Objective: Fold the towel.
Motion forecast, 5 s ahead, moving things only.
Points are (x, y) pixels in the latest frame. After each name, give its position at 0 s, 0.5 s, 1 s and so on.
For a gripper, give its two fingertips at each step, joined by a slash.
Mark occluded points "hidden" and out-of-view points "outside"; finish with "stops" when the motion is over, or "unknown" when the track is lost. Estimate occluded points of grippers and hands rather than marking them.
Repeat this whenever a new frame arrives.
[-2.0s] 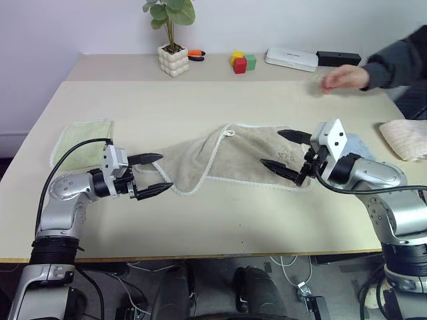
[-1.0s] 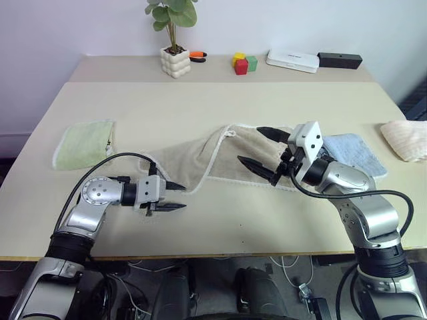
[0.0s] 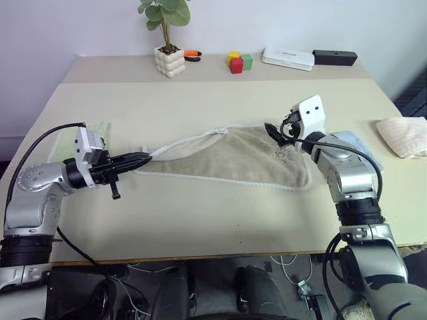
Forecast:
beige towel with white trim: (233, 159) (233, 158) (233, 158) (228, 158) (221, 158) (218, 159) (218, 159) (218, 159) (218, 138) (246, 75) (238, 117)
left gripper: (151, 155)/(152, 158) (153, 165)/(155, 168) (157, 173)/(159, 176) (153, 164)/(155, 167) (148, 153)/(150, 156) (146, 146)/(148, 149) (148, 146)/(150, 150) (149, 147)/(151, 150) (129, 96)/(131, 99) (80, 21)/(83, 24) (126, 105)/(128, 108)
right gripper: (283, 121)/(265, 123) (289, 117)/(271, 124) (288, 126)/(274, 131) (275, 136)/(263, 144) (264, 146)/(252, 160) (256, 154)/(245, 173) (252, 160)/(245, 169) (250, 164)/(246, 169) (279, 97)/(276, 101) (312, 31)/(310, 35) (273, 142)/(268, 147)

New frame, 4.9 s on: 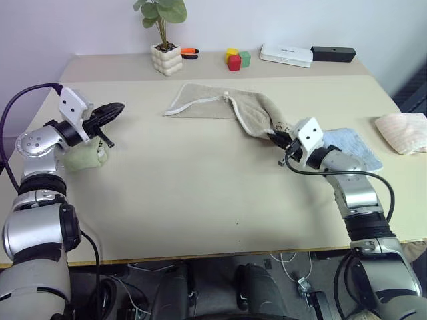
beige towel with white trim: (238, 111) (235, 143) (244, 163) (248, 171) (248, 171) (247, 172) (244, 173) stops
left gripper: (123, 103)/(125, 106) (140, 112)/(141, 115) (162, 122)/(165, 129) (180, 130)/(185, 147) (191, 138)/(198, 163) (197, 159)/(198, 165) (188, 170)/(190, 173) (199, 182)/(200, 185) (187, 175)/(189, 191) (180, 169)/(182, 186) (176, 169)/(180, 175)
right gripper: (272, 130)/(267, 134) (278, 190)/(272, 197) (297, 213)/(293, 222) (299, 218)/(295, 226) (293, 212)/(289, 220) (292, 208)/(288, 215) (286, 200)/(282, 207) (282, 195)/(278, 202) stops

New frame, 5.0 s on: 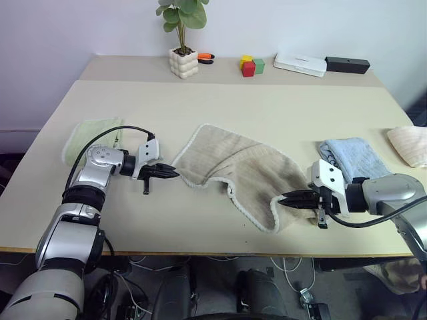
beige towel with white trim: (243, 176) (232, 175) (231, 166) (228, 139) (209, 119) (209, 144) (213, 147) (213, 147) (212, 148) (203, 81) (203, 49)
left gripper: (176, 169)/(180, 175) (147, 171)/(151, 178) (139, 147)/(145, 152) (140, 108)/(144, 111) (126, 93)/(130, 96) (123, 139)/(129, 144) (127, 143)/(135, 149) (132, 143)/(139, 149) (129, 146)/(136, 152) (91, 52)/(97, 56) (70, 39)/(75, 41)
right gripper: (281, 195)/(277, 201) (281, 180)/(277, 186) (279, 146)/(275, 150) (277, 110)/(273, 114) (274, 116)/(269, 120) (279, 151)/(274, 157) (278, 159)/(274, 179) (271, 159)/(269, 170) (281, 166)/(277, 172) (305, 59)/(301, 64) (323, 34)/(319, 38)

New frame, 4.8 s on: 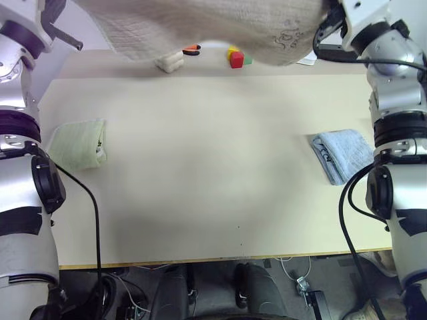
beige towel with white trim: (204, 20) (202, 93) (200, 167) (204, 174) (208, 171) (208, 166) stops
left gripper: (63, 0)/(67, 0) (82, 98)/(86, 101) (101, 196)/(106, 203) (107, 186)/(113, 192) (119, 167)/(125, 172) (125, 160)/(131, 164) (127, 151)/(135, 160) (124, 138)/(140, 156) (128, 141)/(141, 162) (140, 162)/(150, 186) (136, 166)/(148, 188)
right gripper: (329, 0)/(326, 4) (313, 85)/(309, 90) (298, 170)/(292, 175) (300, 165)/(293, 170) (297, 150)/(290, 155) (290, 141)/(285, 145) (290, 142)/(284, 149) (293, 138)/(281, 152) (303, 138)/(290, 157) (295, 158)/(284, 179) (291, 156)/(284, 172)

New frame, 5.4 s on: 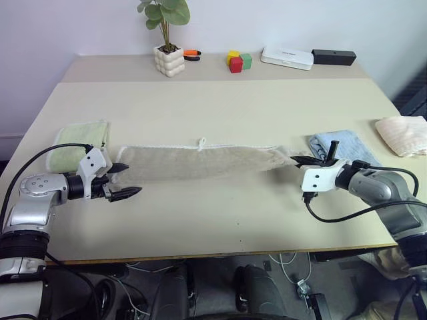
beige towel with white trim: (206, 162) (213, 163) (212, 164) (212, 164) (211, 165) (210, 165) (209, 165) (209, 165) (216, 164) (211, 163) (202, 163)
left gripper: (129, 167)/(142, 188) (131, 169)/(143, 189) (145, 161)/(154, 176) (161, 151)/(165, 160) (171, 143)/(172, 146) (158, 141)/(162, 146) (155, 136)/(166, 154) (157, 139)/(163, 160) (151, 145)/(159, 167) (146, 145)/(154, 166) (144, 146)/(153, 167)
right gripper: (290, 157)/(294, 164) (291, 148)/(298, 179) (286, 148)/(290, 171) (272, 148)/(272, 159) (265, 148)/(262, 150) (284, 149)/(283, 152) (295, 162)/(298, 171) (290, 164)/(298, 183) (299, 160)/(302, 171) (275, 157)/(274, 162) (245, 157)/(238, 166)

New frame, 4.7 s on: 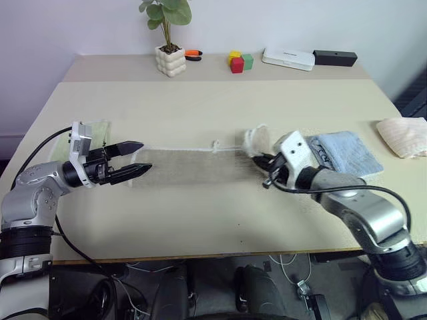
beige towel with white trim: (204, 163) (201, 163) (197, 164) (196, 165) (196, 165) (196, 165) (196, 165) (198, 165) (199, 165) (211, 160) (228, 155)
left gripper: (144, 145)/(153, 165) (144, 147)/(153, 167) (144, 149)/(154, 169) (145, 149)/(155, 169) (148, 152)/(159, 172) (149, 153)/(162, 169) (144, 173)/(153, 180) (142, 176)/(143, 189) (145, 170)/(143, 182) (173, 146)/(174, 150) (240, 147)/(240, 150)
right gripper: (255, 155)/(252, 159) (238, 158)/(228, 170) (220, 161)/(204, 182) (214, 152)/(200, 171) (221, 153)/(214, 160) (228, 125)/(214, 142) (236, 127)/(223, 158) (237, 140)/(228, 174) (238, 137)/(228, 169) (261, 134)/(247, 164) (294, 125)/(276, 155)

